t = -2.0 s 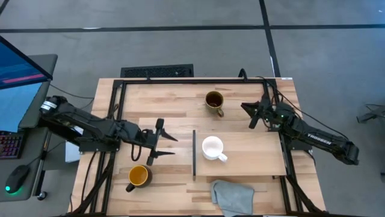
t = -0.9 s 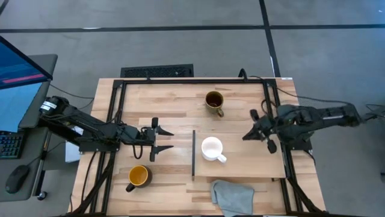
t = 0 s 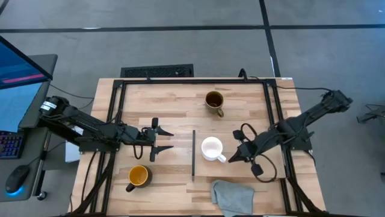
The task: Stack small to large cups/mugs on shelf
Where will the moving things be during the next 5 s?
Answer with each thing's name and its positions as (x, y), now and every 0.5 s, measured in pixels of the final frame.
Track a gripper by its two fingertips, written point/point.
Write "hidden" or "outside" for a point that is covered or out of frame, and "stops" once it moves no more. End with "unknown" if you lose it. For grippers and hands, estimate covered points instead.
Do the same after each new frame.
robot's right gripper: (229, 162)/(229, 162) (228, 160)/(228, 160) (226, 156)/(226, 156) (225, 157)/(225, 156) (224, 158)/(224, 158) (218, 161)/(218, 161) (216, 163)/(216, 163) (214, 164)/(214, 164) (212, 162)/(212, 161) (213, 162)/(213, 161) (218, 161)/(218, 160)

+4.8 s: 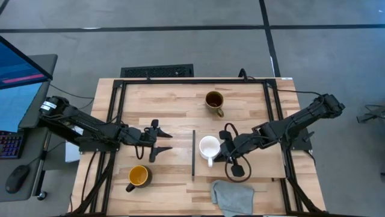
robot's left gripper: (173, 137)/(173, 147) (173, 139)/(172, 149) (173, 139)/(172, 149) (173, 139)/(172, 149) (173, 139)/(172, 149) (173, 138)/(173, 148) (171, 139)/(170, 149) (169, 151)/(165, 160) (157, 153)/(152, 163) (151, 156)/(145, 164) (150, 162)/(143, 171)
robot's right gripper: (215, 162)/(214, 160) (227, 152)/(226, 151) (240, 131)/(240, 130) (252, 119)/(252, 118) (255, 114)/(256, 113) (249, 115)/(250, 113) (249, 111)/(249, 110) (249, 111)/(249, 110) (249, 111)/(249, 110) (249, 111)/(249, 109) (250, 108)/(250, 107)

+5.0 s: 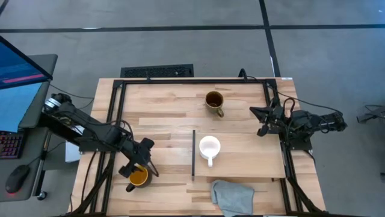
black mug with yellow interior: (140, 177) (140, 177) (140, 177) (140, 177) (140, 177) (141, 175) (142, 172) (150, 159) (159, 142) (168, 126) (176, 122)
robot's left gripper: (150, 162)/(143, 171) (150, 163)/(144, 172) (151, 164)/(146, 173) (150, 164)/(146, 173) (145, 161)/(142, 171) (145, 163)/(143, 169) (146, 162)/(146, 163) (152, 154)/(152, 154) (157, 140)/(157, 140) (166, 114)/(166, 114) (181, 102)/(181, 102)

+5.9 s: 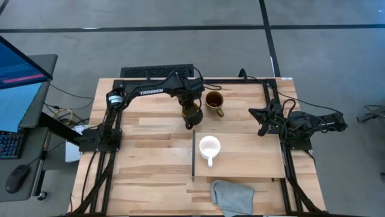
robot's left gripper: (190, 106)/(190, 106) (190, 108)/(190, 108) (187, 110)/(187, 110) (183, 108)/(183, 108) (182, 108)/(182, 108) (182, 107)/(183, 111) (183, 110)/(185, 116) (182, 104)/(185, 113) (181, 92)/(184, 102) (189, 78)/(193, 89) (169, 71)/(175, 84)

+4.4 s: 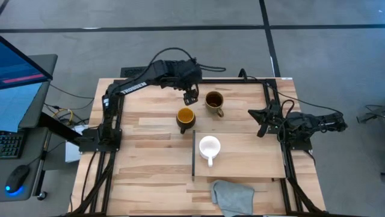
robot's left gripper: (191, 80)/(194, 91) (174, 69)/(180, 81) (164, 89)/(168, 102) (150, 102)/(154, 113) (148, 111)/(151, 120) (147, 111)/(150, 120) (147, 111)/(150, 120) (147, 111)/(150, 121) (148, 113)/(151, 123) (149, 115)/(151, 125) (149, 116)/(151, 127)
robot's right gripper: (248, 111)/(249, 110) (248, 112)/(249, 111) (248, 111)/(249, 110) (248, 112)/(248, 111) (248, 112)/(248, 111) (249, 110)/(250, 108) (249, 102)/(249, 100) (234, 88)/(235, 87) (216, 80)/(217, 79) (202, 84)/(205, 80) (195, 94)/(198, 87)

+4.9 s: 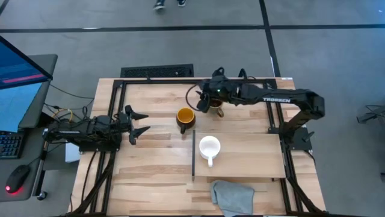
robot's right gripper: (196, 91)/(199, 85) (190, 102)/(192, 95) (187, 107)/(190, 100) (187, 107)/(190, 100) (188, 108)/(191, 101) (193, 106)/(195, 101) (189, 103)/(192, 98) (186, 103)/(189, 97) (188, 105)/(192, 99) (188, 106)/(192, 99) (187, 110)/(190, 104)

